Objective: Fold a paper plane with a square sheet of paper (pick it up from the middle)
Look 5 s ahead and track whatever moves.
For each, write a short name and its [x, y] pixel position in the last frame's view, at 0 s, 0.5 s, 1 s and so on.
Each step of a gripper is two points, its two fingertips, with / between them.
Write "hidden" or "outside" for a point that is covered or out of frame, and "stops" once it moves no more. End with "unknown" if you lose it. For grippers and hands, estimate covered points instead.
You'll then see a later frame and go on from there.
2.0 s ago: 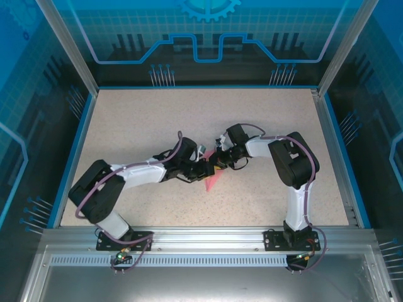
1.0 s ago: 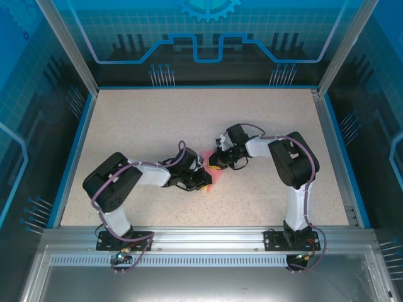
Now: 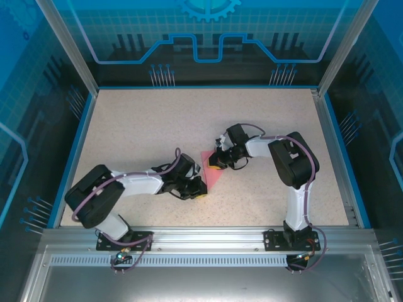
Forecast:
robot's left gripper: [205, 194]/[207, 194] [212, 173]/[214, 172] [210, 177]/[211, 176] [210, 177]/[210, 177] [210, 177]/[210, 177] [210, 177]/[210, 177] [210, 177]/[210, 177] [208, 180]/[208, 180] stops
robot's right gripper: [209, 167]/[209, 167] [208, 167]/[209, 167] [208, 167]/[209, 167] [211, 160]/[211, 160] [209, 165]/[209, 165] [211, 158]/[211, 158] [215, 149]/[215, 149] [216, 144]/[217, 144] [206, 165]/[206, 166] [210, 164]/[210, 164] [218, 152]/[219, 152]

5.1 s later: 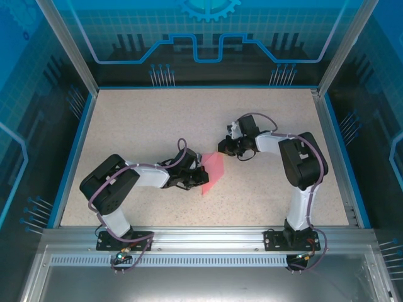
robot's left gripper: [207, 181]/[208, 181] [208, 181]/[208, 181] [207, 182]/[208, 182] [209, 175]/[212, 173] [206, 183]/[208, 182] [211, 178]/[214, 177] [209, 189]/[211, 188] [202, 199]/[204, 198] [212, 176]/[215, 175] [210, 182]/[212, 181] [204, 193]/[206, 192]
robot's right gripper: [217, 151]/[218, 151] [208, 162]/[209, 162] [209, 168]/[209, 168] stops

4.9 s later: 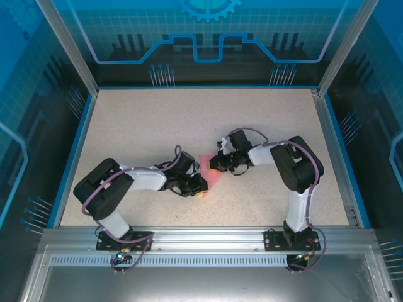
robot's left gripper: [205, 192]/[207, 191] [202, 190]/[205, 189] [204, 170]/[207, 169] [202, 172]/[206, 171] stops
robot's right gripper: [209, 168]/[209, 168] [210, 167]/[210, 168] [219, 161]/[223, 162] [222, 170]/[226, 172] [219, 177]/[223, 179] [216, 176]/[221, 180] [216, 176]/[220, 180] [215, 175]/[220, 178] [220, 173]/[225, 175] [220, 172]/[225, 175] [222, 168]/[228, 171]

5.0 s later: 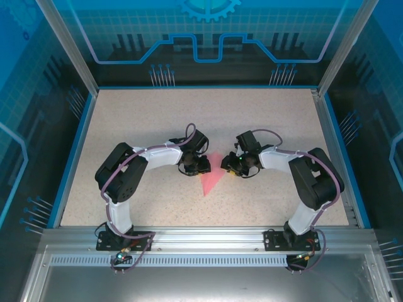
pink folded paper: [212, 171] [211, 171] [209, 170] [209, 170] [210, 167] [212, 165] [215, 163] [222, 161] [229, 159] [233, 158] [233, 157]
robot's left gripper: [203, 173]/[207, 172] [203, 173]/[207, 172] [204, 173]/[208, 172] [202, 173]/[206, 171] [202, 173]/[206, 171] [202, 172]/[206, 171] [196, 161]/[201, 158] [174, 167]/[182, 163] [172, 168]/[180, 164] [173, 167]/[182, 162] [171, 165]/[179, 160]
robot's right gripper: [222, 168]/[228, 171] [220, 167]/[224, 170] [215, 166]/[219, 169] [212, 166]/[218, 171] [211, 164]/[214, 167] [209, 163]/[210, 164] [216, 153]/[216, 153] [233, 147]/[234, 147] [233, 146]/[233, 146] [229, 149]/[229, 149] [229, 150]/[230, 150]

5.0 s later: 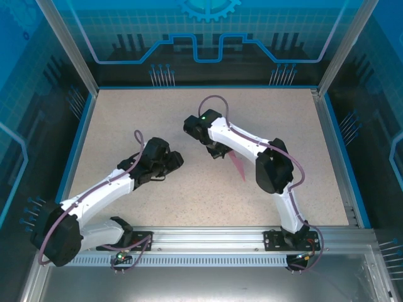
pink folded paper: [233, 157] [224, 168] [217, 174] stops
robot's left gripper: [171, 165]/[180, 160] [159, 169]/[167, 163] [158, 171]/[167, 164] [172, 174]/[181, 168] [180, 173]/[190, 168] [184, 172]/[193, 167] [187, 172]/[196, 167] [192, 172]/[202, 167] [198, 174]/[207, 170] [206, 175]/[215, 171] [209, 176]/[217, 172]
robot's right gripper: [229, 150]/[230, 150] [219, 164]/[220, 163] [196, 171]/[213, 165] [220, 158]/[232, 160] [217, 163]/[222, 164] [224, 164]/[226, 166] [226, 164]/[227, 164] [221, 177]/[223, 178] [227, 181]/[228, 182] stops

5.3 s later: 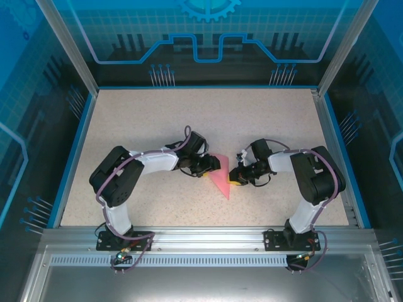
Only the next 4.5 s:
robot's left gripper: [211, 173]/[219, 169] [214, 169]/[218, 167] [217, 169]/[217, 169] [217, 169]/[218, 169] [217, 170]/[218, 169] [217, 170]/[218, 170] [217, 169]/[218, 169] [213, 169]/[216, 167] [201, 167]/[208, 162] [198, 172]/[209, 165]
robot's right gripper: [227, 181]/[228, 182] [228, 181]/[228, 182] [229, 176]/[233, 176] [223, 186]/[230, 183] [220, 189]/[227, 185] [223, 188]/[229, 184] [225, 187]/[228, 185] [226, 185]/[226, 185] [218, 186]/[220, 185] [218, 186]/[219, 185]

